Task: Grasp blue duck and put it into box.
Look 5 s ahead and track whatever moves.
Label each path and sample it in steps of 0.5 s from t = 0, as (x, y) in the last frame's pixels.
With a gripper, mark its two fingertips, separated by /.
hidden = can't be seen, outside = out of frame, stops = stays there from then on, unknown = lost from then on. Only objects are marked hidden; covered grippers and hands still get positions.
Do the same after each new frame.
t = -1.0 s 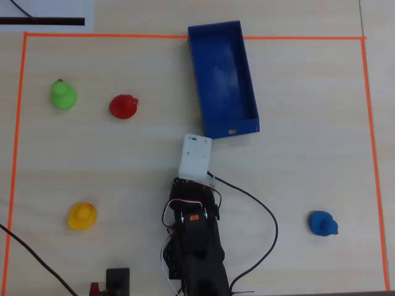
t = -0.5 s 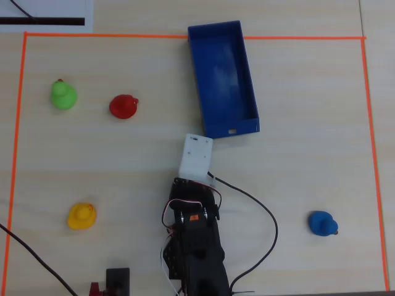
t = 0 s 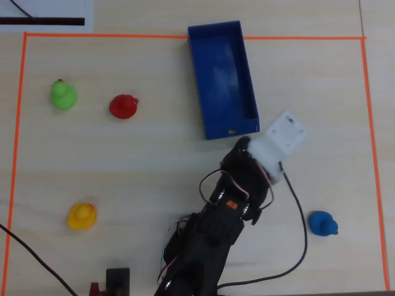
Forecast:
gripper: (258, 148)/(253, 142) outside outside (393, 246)/(392, 213) (371, 249)/(371, 216) (361, 247)/(360, 213) (347, 241)/(345, 208) (334, 237)/(329, 204) (323, 236)/(319, 205) (325, 235)/(321, 211) (326, 229)/(325, 222)

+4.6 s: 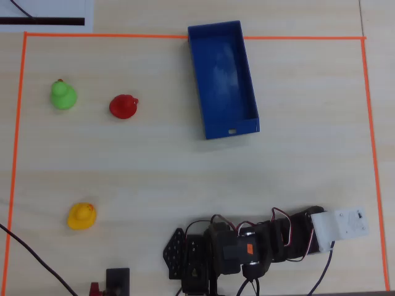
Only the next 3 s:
blue rubber duck: hidden hidden (238, 86) (225, 84) (214, 86) stops
gripper: (325, 234)/(321, 218) (327, 216)/(326, 209) (269, 105)/(266, 101) (229, 82)/(224, 74) (215, 102)/(204, 91) (185, 167)/(185, 167) (190, 183)/(187, 182)

